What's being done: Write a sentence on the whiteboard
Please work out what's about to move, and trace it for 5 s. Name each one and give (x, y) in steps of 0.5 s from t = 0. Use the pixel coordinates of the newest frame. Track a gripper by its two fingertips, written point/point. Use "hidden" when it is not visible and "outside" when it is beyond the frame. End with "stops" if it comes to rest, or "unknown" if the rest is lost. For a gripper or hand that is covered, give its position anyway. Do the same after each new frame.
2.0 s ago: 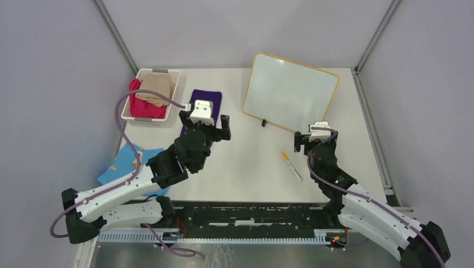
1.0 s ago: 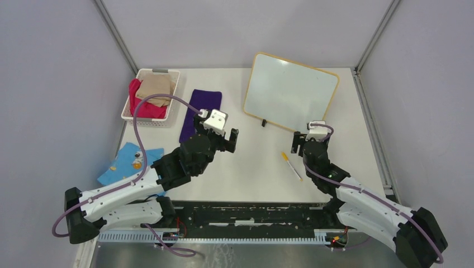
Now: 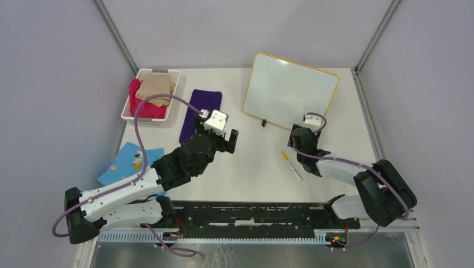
yellow-framed whiteboard: (291, 95) (291, 95) (291, 95) (291, 95) (289, 97) (277, 105) (270, 107) stops
robot's right gripper: (295, 135)/(308, 138) (294, 134)/(304, 136) (295, 135)/(302, 137) (296, 135)/(299, 135) (296, 138)/(299, 138) (287, 143)/(290, 143) (285, 144)/(288, 143) (282, 144)/(292, 141) (286, 160)/(298, 156) (287, 162)/(296, 159) (286, 163)/(294, 161)

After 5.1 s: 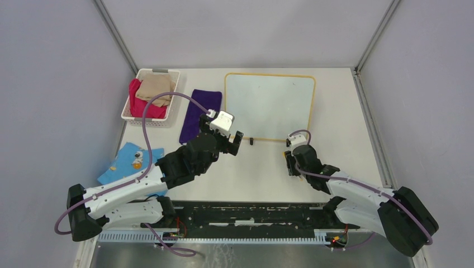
white marker: (293, 167) (293, 167) (292, 167) (291, 165) (284, 152) (278, 144) (274, 145) (271, 147) (270, 149) (269, 152) (267, 154)
yellow marker cap: (286, 155) (286, 155) (286, 155) (286, 152) (280, 137) (274, 129) (270, 131) (266, 134) (265, 135) stops
robot's left gripper: (218, 122)/(240, 133) (217, 122)/(239, 132) (217, 122)/(239, 133) (216, 122)/(238, 132) (225, 114)/(248, 124) (247, 119)/(262, 124) (258, 124)/(264, 128) (264, 130)/(270, 135) (267, 135)/(270, 138) (269, 138)/(269, 138) (267, 139)/(267, 139)
robot's right gripper: (288, 165)/(295, 163) (290, 167)/(291, 166) (289, 167)/(289, 167) (288, 163)/(289, 163) (283, 145)/(284, 145) (275, 145)/(276, 144) (273, 145)/(274, 145) (268, 148)/(269, 147) (267, 150)/(267, 149) (265, 154)/(269, 145) (263, 151)/(265, 145)

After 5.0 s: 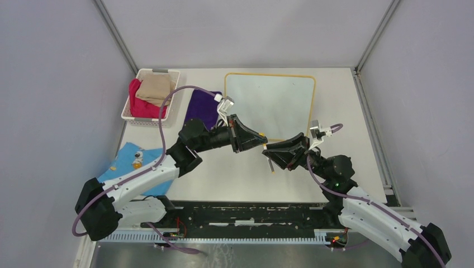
white marker: (267, 154) (269, 157) (270, 162) (276, 161) (287, 155) (292, 153) (292, 153) (292, 153) (283, 151) (275, 153) (268, 156)
yellow marker cap: (263, 138) (263, 142) (258, 133) hidden hidden (219, 158) stops
robot's left gripper: (267, 139)/(267, 139) (266, 141)/(267, 141) (260, 129)/(260, 129) (239, 120)/(239, 120) (217, 153)/(218, 153) (217, 161)/(217, 161) (217, 158)/(220, 158) (214, 158)/(223, 158) (223, 120)/(239, 125) (253, 139)/(258, 149) (261, 143)/(264, 151)
robot's right gripper: (263, 150)/(265, 146) (265, 153)/(265, 153) (266, 159)/(266, 159) (278, 145)/(278, 145) (288, 146)/(288, 146) (288, 147)/(288, 147) (289, 147)/(289, 147) (289, 147)/(289, 147) (279, 145)/(279, 145) (266, 149)/(266, 149) (264, 152)/(264, 152)

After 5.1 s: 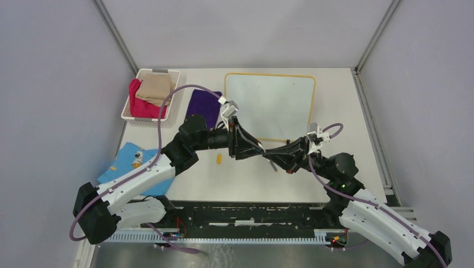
white marker: (267, 156) (267, 153) (266, 147) (259, 122) (256, 105) stops
robot's left gripper: (261, 144)/(264, 151) (264, 147)/(265, 147) (258, 135)/(258, 135) (242, 110)/(242, 110) (237, 97)/(237, 97) (234, 94)/(234, 94) (236, 96)/(236, 96) (238, 98)/(238, 98) stops
robot's right gripper: (264, 152)/(264, 152) (263, 153)/(263, 153) (272, 154)/(276, 140) (268, 139)/(267, 126) (257, 113)/(256, 104) (252, 107)/(251, 101) stops

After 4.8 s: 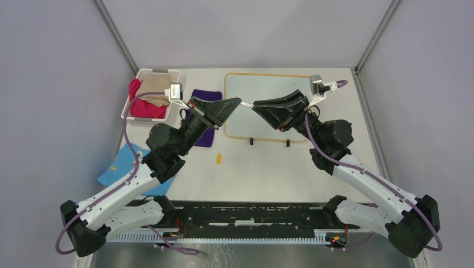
white marker: (257, 107) (257, 108) (258, 109) (273, 112) (295, 113) (299, 120) (296, 127) (296, 130) (301, 126) stops
robot's left gripper: (239, 97)/(239, 97) (239, 97)/(239, 97) (241, 98)/(241, 98) (216, 107)/(227, 107) (197, 118)/(215, 120) (216, 122)/(233, 127) (228, 133)/(242, 137) (240, 143)/(252, 146) (246, 136)/(257, 138) (249, 141)/(255, 142) (252, 142)/(254, 142)
robot's right gripper: (254, 107)/(254, 103) (254, 105)/(254, 104) (255, 106)/(255, 105) (281, 96)/(283, 96) (301, 105)/(303, 105) (295, 117)/(297, 116) (289, 125)/(291, 124) (292, 124)/(294, 123) (297, 122)/(299, 122) stops

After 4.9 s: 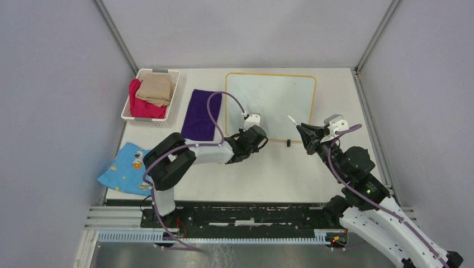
white marker: (301, 127) (301, 127) (301, 130) (301, 130) (298, 130) (296, 128) (293, 127) (290, 128) stops
robot's left gripper: (251, 141)/(253, 142) (254, 147)/(256, 147) (256, 153)/(260, 153) (241, 150)/(257, 151) (200, 113)/(221, 109) (193, 106)/(216, 104) (177, 109)/(193, 99) (204, 98)/(216, 96) (208, 103)/(216, 103) (190, 93)/(201, 88) (194, 104)/(208, 100)
robot's right gripper: (298, 125)/(300, 124) (299, 125)/(301, 124) (299, 127)/(301, 126) (299, 128)/(301, 127) (294, 127)/(296, 126) (292, 125)/(293, 124) (290, 124)/(292, 123) (285, 125)/(287, 124) stops

